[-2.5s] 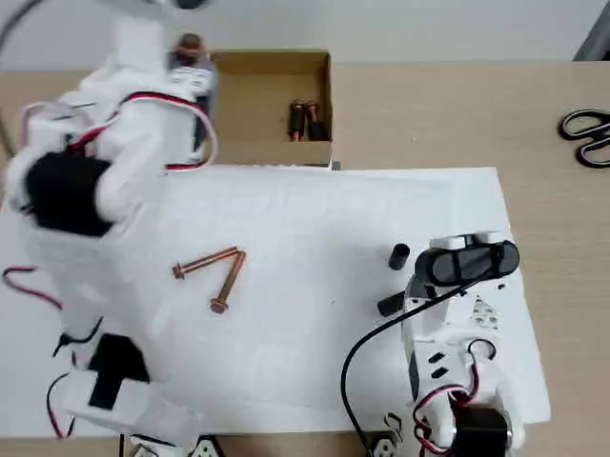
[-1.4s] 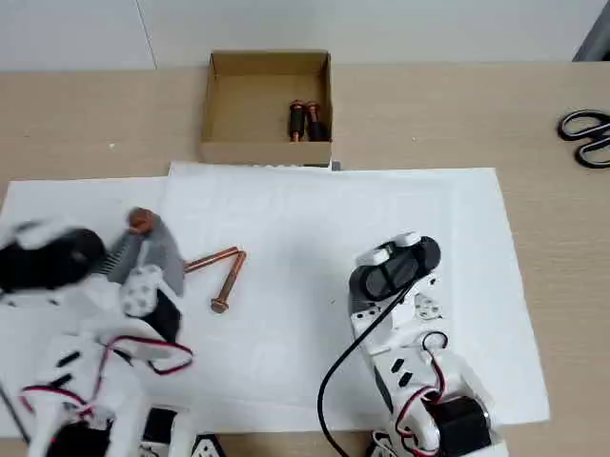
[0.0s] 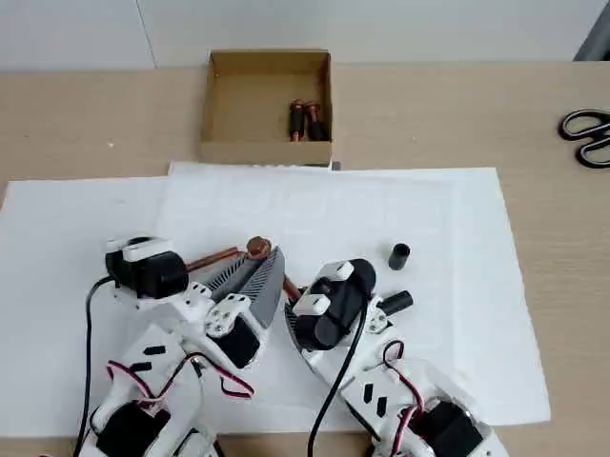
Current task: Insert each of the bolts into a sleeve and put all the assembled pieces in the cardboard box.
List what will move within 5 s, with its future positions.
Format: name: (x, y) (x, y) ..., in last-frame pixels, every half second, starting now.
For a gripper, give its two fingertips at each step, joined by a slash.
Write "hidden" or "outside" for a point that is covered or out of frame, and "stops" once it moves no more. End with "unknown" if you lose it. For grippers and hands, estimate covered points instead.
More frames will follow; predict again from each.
copper bolt: (274, 268) (285, 281) (298, 298) (305, 304) (305, 305) hidden hidden hidden (383, 188) (362, 123) (316, 81)
black sleeve: (302, 298) (303, 298) hidden hidden hidden hidden hidden hidden (385, 194) (362, 128) (315, 82)
left gripper: (248, 253)/(277, 248) (261, 267)/(288, 263) (277, 289)/(302, 292) (285, 297)/(308, 303) (287, 294)/(314, 318) (263, 284)/(289, 312) (224, 269)/(241, 285) (184, 255)/(193, 257) stops
right gripper: (291, 303)/(313, 288) (292, 306)/(314, 291) (295, 311)/(316, 296) (298, 313)/(319, 297) (298, 313)/(319, 298) (317, 301)/(338, 288) (348, 280)/(369, 271) (378, 259)/(400, 253) (373, 212)/(397, 207) (350, 129)/(373, 124) (305, 79)/(326, 75)

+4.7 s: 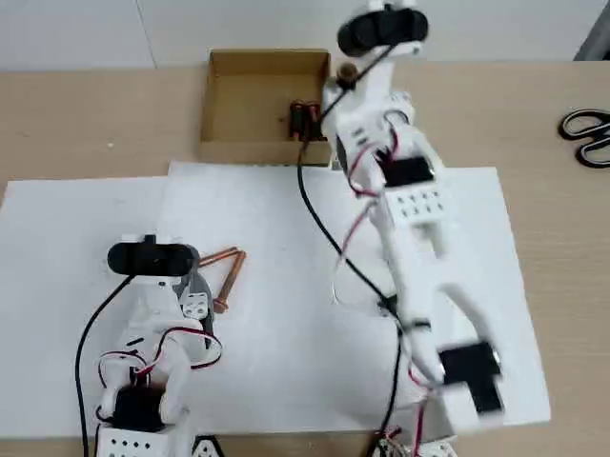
copper bolt: (348, 80) (295, 81) hidden (273, 107) (273, 107) (277, 107) stops
black sleeve: (347, 84) (295, 81) hidden (272, 109) (273, 109) (277, 109) stops
right gripper: (335, 86)/(358, 81) (284, 74)/(305, 70) (273, 84)/(297, 77) (275, 86)/(306, 77) (286, 103)/(316, 94) (313, 146)/(340, 139) (352, 208)/(380, 203) (390, 269)/(420, 267) (392, 276)/(421, 275) (393, 267)/(422, 267) (391, 253)/(420, 253)

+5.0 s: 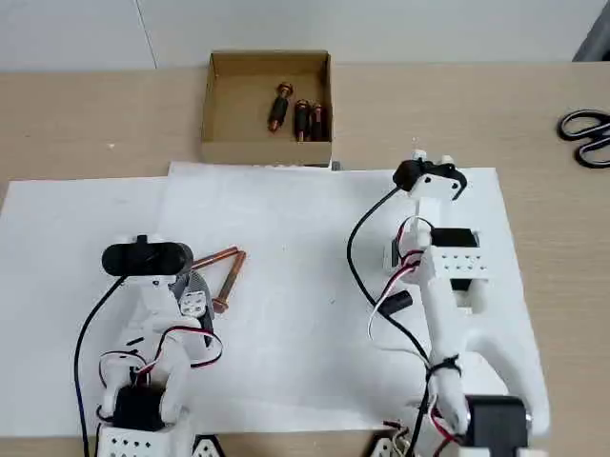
right gripper: (391, 253)/(420, 253) (391, 249)/(420, 249) (389, 244)/(419, 243) (386, 238)/(417, 236) (383, 231)/(416, 229) (384, 236)/(416, 234) (384, 241)/(415, 238) (384, 242)/(412, 239) (384, 238)/(408, 236) (381, 241)/(405, 240) (378, 245)/(402, 243)

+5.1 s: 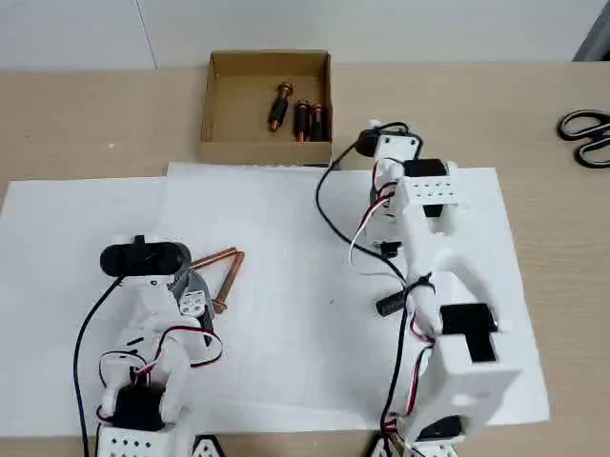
copper bolt: (204, 262) (204, 262) (204, 262) (204, 262) (204, 262) (204, 262) (204, 262) (204, 261) (203, 265) (200, 272) (189, 246)
black sleeve: (390, 247) (409, 256) (427, 266) (438, 274) (447, 280) (467, 278) (471, 274) (471, 274) (471, 274) (471, 274) (466, 273)
left gripper: (177, 254)/(187, 255) (172, 244)/(182, 242) (167, 233)/(178, 229) (168, 241)/(179, 234) (175, 265)/(186, 253) (176, 271)/(198, 246) (181, 276)/(208, 245) (183, 278)/(204, 253) (183, 278)/(196, 258) (180, 276)/(189, 261) (169, 246)/(178, 232)
right gripper: (377, 246)/(401, 244) (396, 253)/(420, 253) (414, 261)/(439, 262) (425, 268)/(450, 270) (434, 273)/(460, 276) (455, 270)/(479, 275) (459, 266)/(483, 271) (459, 266)/(483, 271) (459, 266)/(483, 271) (459, 266)/(483, 271) (454, 265)/(478, 270)

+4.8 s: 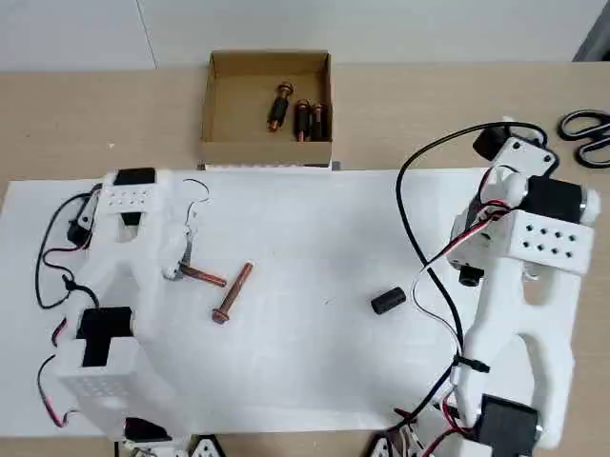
copper bolt: (196, 273) (177, 206) (181, 174) (169, 185) (171, 227) (180, 247) (234, 260) (286, 268) (284, 266) (282, 274) (283, 275)
black sleeve: (471, 274) (458, 272) hidden hidden hidden hidden hidden hidden hidden hidden hidden
left gripper: (176, 276)/(185, 262) (157, 200)/(169, 188) (167, 162)/(183, 153) (155, 188)/(182, 184) (157, 230)/(184, 222) (167, 247)/(191, 238) (217, 252)/(241, 246) (265, 251)/(291, 248) (259, 251)/(287, 245) (258, 260)/(284, 254) (258, 261)/(285, 254)
right gripper: (459, 266)/(483, 271) (447, 265)/(471, 268) (437, 269)/(461, 270) (434, 284)/(458, 281) (418, 288)/(441, 283) (366, 295)/(387, 285) (334, 301)/(354, 288) (314, 305)/(334, 289) (306, 307)/(326, 292) stops

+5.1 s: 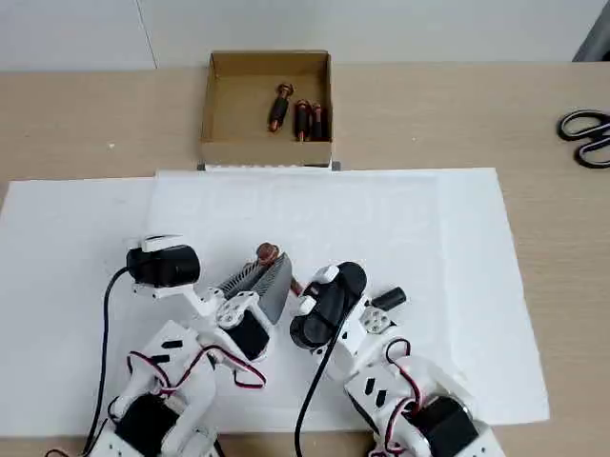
copper bolt: (283, 274) (284, 273) (297, 288) (318, 283) (337, 277) (353, 269) (371, 244) (356, 168) (340, 91) (306, 83) (276, 89)
black sleeve: hidden hidden hidden hidden hidden hidden hidden hidden (336, 84) (306, 88) (276, 91)
left gripper: (258, 261)/(285, 253) (260, 261)/(287, 254) (278, 282)/(301, 279) (275, 283)/(309, 286) (258, 279)/(295, 285) (198, 255)/(208, 256) (184, 255)/(193, 257) stops
right gripper: (305, 307)/(325, 291) (300, 309)/(320, 294) (300, 307)/(321, 291) (316, 297)/(337, 283) (330, 288)/(351, 275) (345, 280)/(367, 268) (363, 252)/(385, 245) (346, 177)/(368, 170) (329, 102)/(351, 96) (296, 90)/(318, 83) (267, 93)/(288, 86)

